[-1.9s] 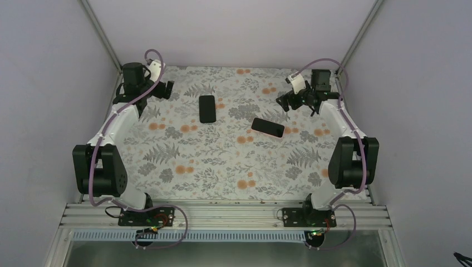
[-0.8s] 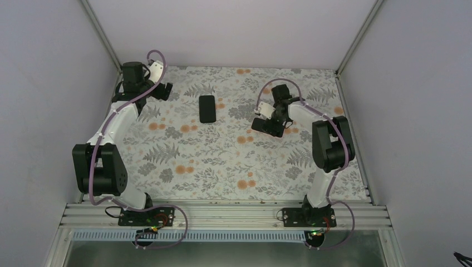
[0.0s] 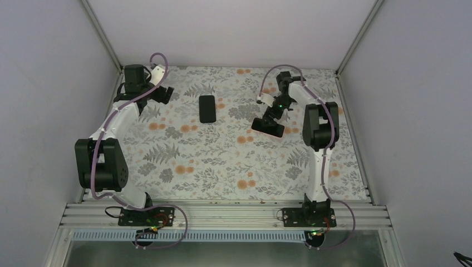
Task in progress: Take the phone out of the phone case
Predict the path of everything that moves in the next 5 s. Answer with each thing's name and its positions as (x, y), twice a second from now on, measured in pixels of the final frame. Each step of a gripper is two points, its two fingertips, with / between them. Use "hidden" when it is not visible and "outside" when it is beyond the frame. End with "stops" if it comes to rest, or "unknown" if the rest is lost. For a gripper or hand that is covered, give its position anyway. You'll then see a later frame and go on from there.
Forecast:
black phone: (268, 128) (268, 128) (275, 140) (277, 144) (277, 144) (269, 147) (266, 148) stops
pink phone case: (268, 128) (268, 128) (275, 140) (277, 144) (277, 144) (269, 147) (266, 148) stops
robot's left gripper: (153, 77)/(173, 89) (154, 80)/(174, 92) (154, 82)/(173, 94) (157, 81)/(176, 94) (157, 85)/(175, 98) (155, 83)/(174, 96) (155, 82)/(174, 96) (158, 84)/(177, 98) (158, 84)/(177, 98) (158, 85)/(177, 99) (165, 86)/(182, 101)
robot's right gripper: (262, 126)/(269, 113) (252, 127)/(257, 116) (257, 162)/(260, 149) (286, 129)/(292, 124) (290, 134)/(291, 133) (256, 137)/(257, 136) (272, 140)/(278, 123) (276, 146)/(272, 126) (271, 156)/(267, 136) (272, 156)/(269, 136) (271, 152)/(269, 140)

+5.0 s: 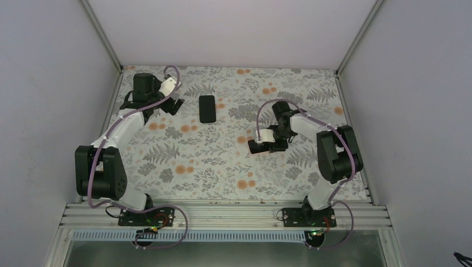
black phone: (265, 145) (265, 145) (265, 145) (265, 145) (265, 145) (263, 140) (264, 127) stops
pink phone case: (265, 145) (265, 145) (265, 145) (265, 145) (265, 145) (263, 140) (264, 127) stops
robot's left gripper: (166, 85)/(183, 100) (176, 79)/(192, 95) (177, 86)/(192, 102) (177, 87)/(192, 103) (182, 89)/(196, 106) (191, 88)/(204, 105) (214, 95)/(223, 106) (220, 102)/(227, 111) (219, 99)/(227, 109) (215, 96)/(224, 108) (214, 96)/(224, 109)
robot's right gripper: (271, 152)/(269, 140) (270, 153)/(269, 132) (274, 152)/(272, 133) (275, 152)/(272, 133) (275, 152)/(273, 136) (273, 149)/(273, 132) (269, 135)/(272, 118) (269, 135)/(273, 118) (266, 133)/(268, 113) (259, 134)/(259, 116) (259, 135)/(261, 118)

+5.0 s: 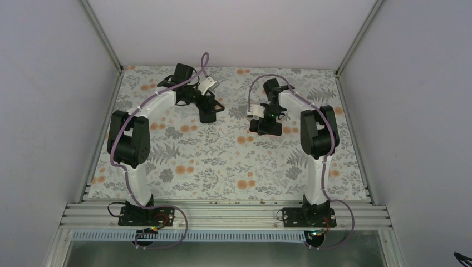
black phone: (265, 128) (265, 128) (265, 129) (256, 126) (243, 118) (237, 114) (235, 113) (234, 114) (226, 114) (223, 120) (225, 128)
pink phone case: (265, 128) (265, 128) (265, 129) (256, 126) (243, 118) (237, 114) (235, 113) (234, 114) (226, 114) (223, 120) (225, 127)
robot's left gripper: (214, 96)/(224, 109) (213, 96)/(223, 108) (215, 100)/(223, 110) (220, 110)/(228, 114) (221, 109)/(229, 111) (223, 109)/(229, 110) (227, 110)/(229, 110) (227, 109)/(228, 109) (218, 109)/(218, 111) (213, 117)/(213, 120) (216, 126)/(216, 128)
robot's right gripper: (259, 135)/(261, 118) (260, 137)/(262, 120) (259, 135)/(261, 121) (249, 133)/(251, 117) (237, 126)/(240, 109) (230, 120)/(233, 104) (228, 118)/(231, 101) (227, 121)/(231, 100) (245, 129)/(247, 107) (246, 136)/(245, 117) (244, 133)/(243, 115)

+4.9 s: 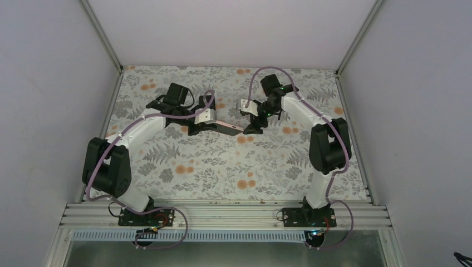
black phone: (225, 128) (226, 128) (226, 126) (228, 125) (231, 126) (233, 130) (229, 130) (225, 128) (228, 109) (233, 80) (231, 67)
pink phone case: (225, 127) (226, 127) (226, 125) (228, 125) (231, 125) (233, 130) (229, 129) (225, 128) (228, 109) (233, 80) (232, 67)
robot's left gripper: (216, 125)/(216, 128) (217, 126)/(217, 129) (219, 125)/(219, 128) (221, 124)/(221, 126) (225, 124)/(225, 126) (226, 127)/(226, 130) (225, 125)/(225, 127) (228, 105)/(230, 119) (213, 84)/(220, 103) (223, 80)/(234, 97) (222, 83)/(235, 96)
robot's right gripper: (244, 133)/(243, 115) (245, 133)/(245, 116) (245, 126)/(247, 111) (245, 126)/(248, 111) (243, 126)/(246, 111) (238, 130)/(239, 115) (235, 131)/(234, 125) (229, 132)/(229, 132) (240, 121)/(240, 120) (239, 82)/(240, 81) (237, 74)/(238, 74)

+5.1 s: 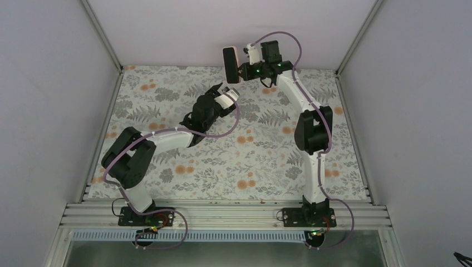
black phone: (231, 65) (229, 63) (229, 67) (227, 70) (225, 77) (227, 71) (228, 65) stops
pink phone case: (232, 65) (230, 63) (229, 67) (228, 70) (226, 77) (228, 71) (229, 65) stops
robot's left gripper: (222, 83)/(235, 96) (224, 76)/(238, 88) (225, 75)/(238, 86) (223, 74)/(235, 83) (212, 68)/(223, 75) (206, 69)/(223, 79) (215, 77)/(231, 88) (218, 73)/(235, 85) stops
robot's right gripper: (236, 72)/(237, 72) (235, 71)/(236, 71) (234, 75)/(235, 75) (233, 75)/(234, 75) (230, 84)/(231, 84) (232, 78)/(232, 78) stops

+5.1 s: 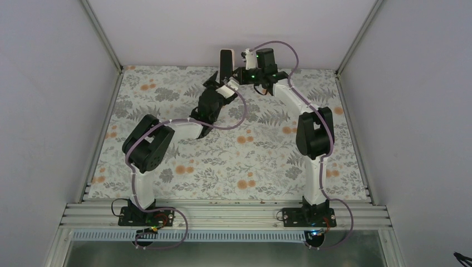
black phone: (226, 66) (223, 63) (223, 63) (223, 63) (223, 65) (220, 67) (216, 71) (214, 79) (206, 92) (176, 120) (170, 133)
pink phone case: (227, 66) (225, 63) (225, 63) (225, 63) (225, 65) (224, 67) (223, 70) (230, 69) (239, 72) (242, 114) (243, 129)
robot's left gripper: (216, 71)/(233, 83) (211, 69)/(227, 79) (207, 67)/(223, 77) (213, 70)/(224, 78) (221, 75)/(226, 79) (220, 79)/(222, 80) (214, 78)/(215, 79) (210, 78)/(212, 80) (202, 96)/(203, 98) (175, 127)/(175, 128) (171, 129)/(173, 141)
robot's right gripper: (230, 75)/(231, 75) (228, 73)/(229, 73) (227, 73)/(228, 73) (225, 74)/(226, 74) (224, 75)/(225, 75) (223, 78)/(223, 78) (226, 79)/(227, 79) (236, 82)/(236, 82) (245, 74)/(246, 74) (249, 126)/(250, 126) (249, 134)/(253, 132)

